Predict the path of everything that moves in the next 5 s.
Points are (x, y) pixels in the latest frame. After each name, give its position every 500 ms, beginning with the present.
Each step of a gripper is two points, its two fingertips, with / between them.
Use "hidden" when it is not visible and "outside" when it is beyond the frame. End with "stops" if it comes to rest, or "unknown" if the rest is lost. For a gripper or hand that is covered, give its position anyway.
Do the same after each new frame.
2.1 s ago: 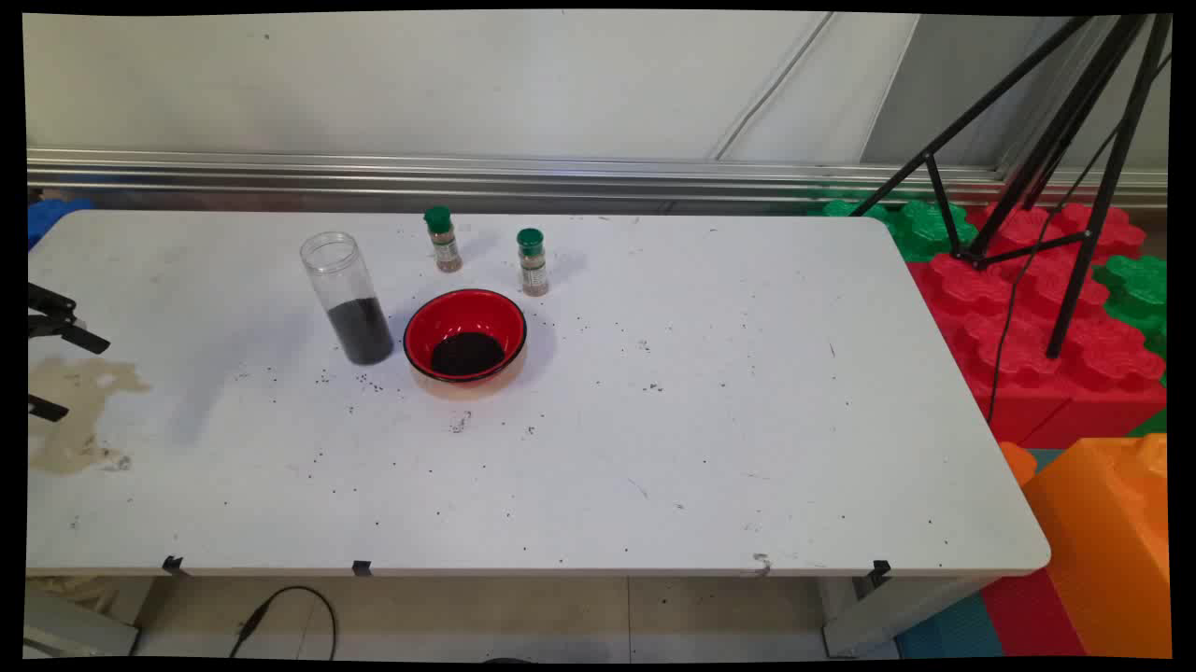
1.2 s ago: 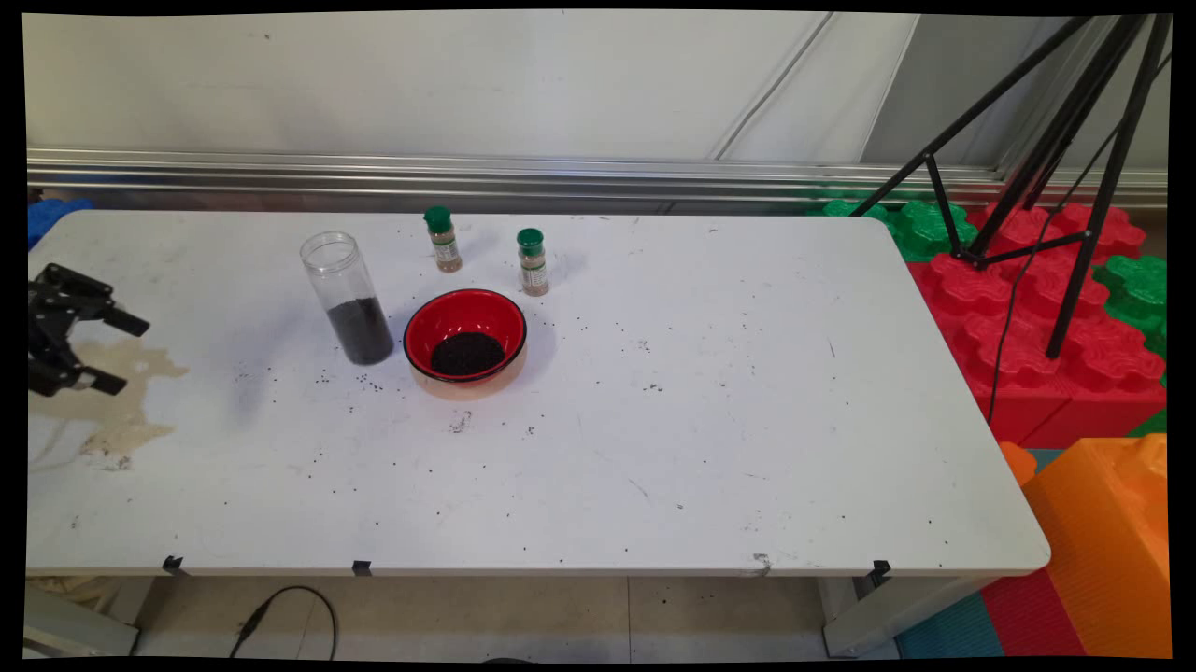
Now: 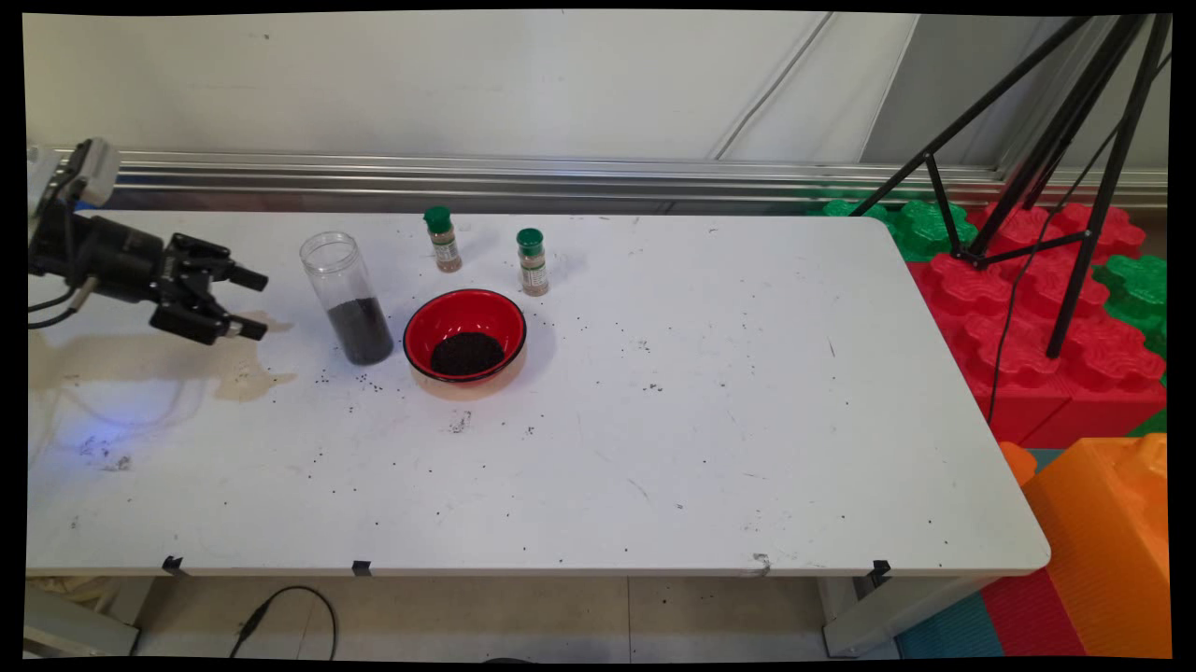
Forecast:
clear plastic jar with dark grains: (348, 299) (348, 299) (348, 299) (351, 298) (354, 297) (358, 297) (362, 294) (363, 277) (366, 246) (376, 215) (394, 197)
black two-finger gripper: (263, 332)/(265, 284) (297, 324)/(297, 276) (329, 317)/(327, 268) (346, 312)/(344, 264) (363, 308)/(360, 259) (378, 300)/(372, 260) (382, 293)/(377, 262) (382, 276)/(377, 245) (385, 245)/(382, 213) (395, 217)/(391, 185) (412, 203)/(410, 169)

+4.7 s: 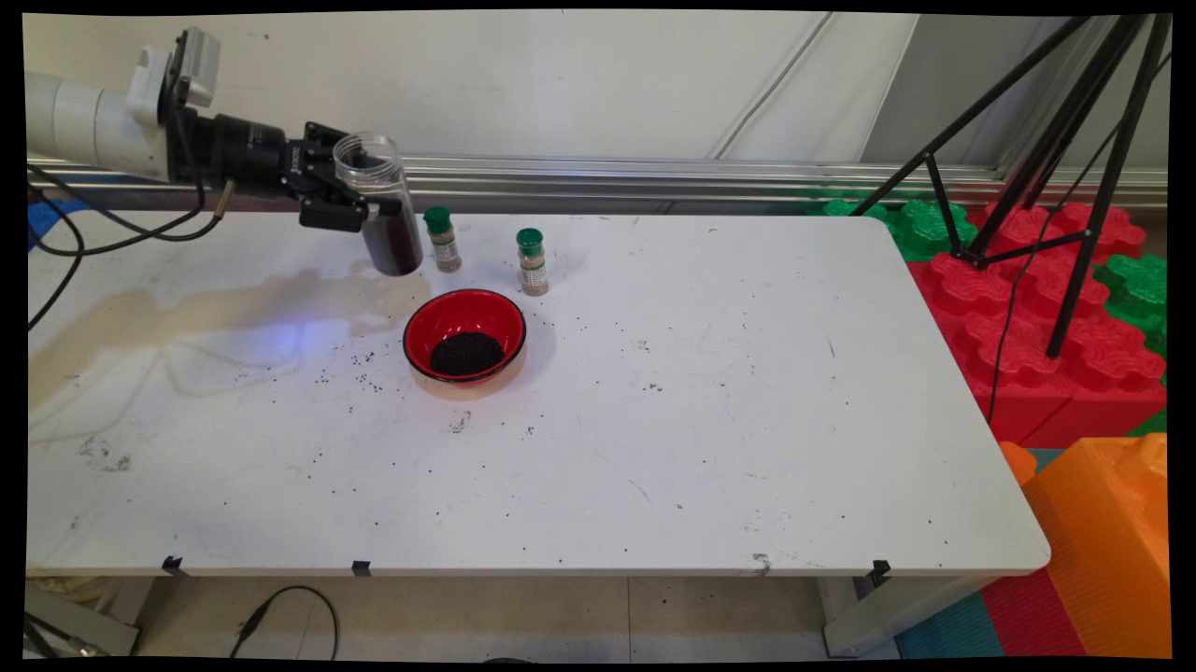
clear plastic jar with dark grains: (381, 205) (400, 193) (415, 199) (425, 212) (432, 220) (438, 222) (445, 222) (454, 223) (461, 222) (466, 218) (472, 213)
black two-finger gripper: (400, 209)/(396, 177) (419, 200)/(416, 165) (428, 212)/(432, 169) (433, 233)/(443, 183) (441, 248)/(453, 198) (447, 251)/(461, 203) (455, 249)/(467, 206) (463, 248)/(474, 209) (469, 246)/(480, 211) (474, 242)/(484, 211) (478, 238)/(487, 211)

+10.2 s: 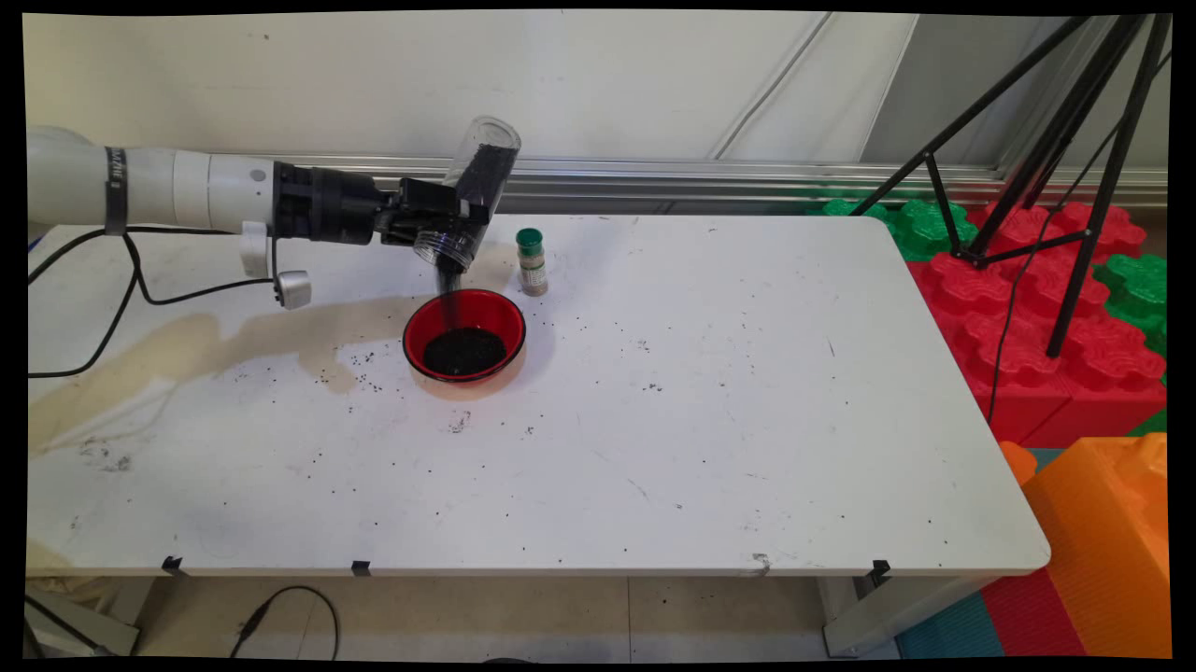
clear plastic jar with dark grains: (469, 194) (468, 196) (466, 199) (463, 198) (459, 194) (455, 191) (446, 185) (434, 179) (420, 176) (409, 179) (404, 183)
black two-finger gripper: (473, 220)/(480, 209) (471, 223)/(479, 211) (470, 225)/(477, 214) (467, 224)/(475, 210) (464, 222)/(472, 202) (460, 219)/(470, 194) (452, 214)/(461, 180) (440, 211)/(451, 167) (428, 211)/(443, 159) (420, 211)/(440, 156) (421, 218)/(438, 157)

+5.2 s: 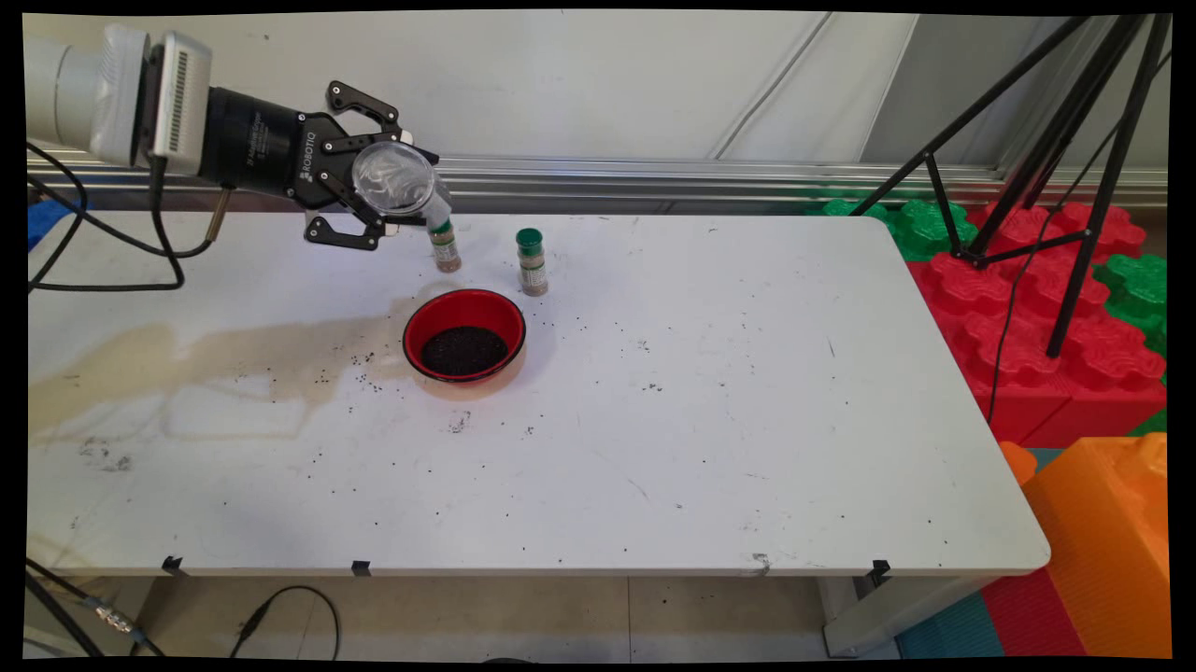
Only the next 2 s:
clear plastic jar with dark grains: (402, 185) (400, 206) (395, 246) (389, 312) (393, 372)
black two-finger gripper: (422, 222)/(437, 159) (423, 235)/(431, 175) (414, 267)/(420, 210) (402, 331)/(412, 275) (403, 391)/(415, 335)

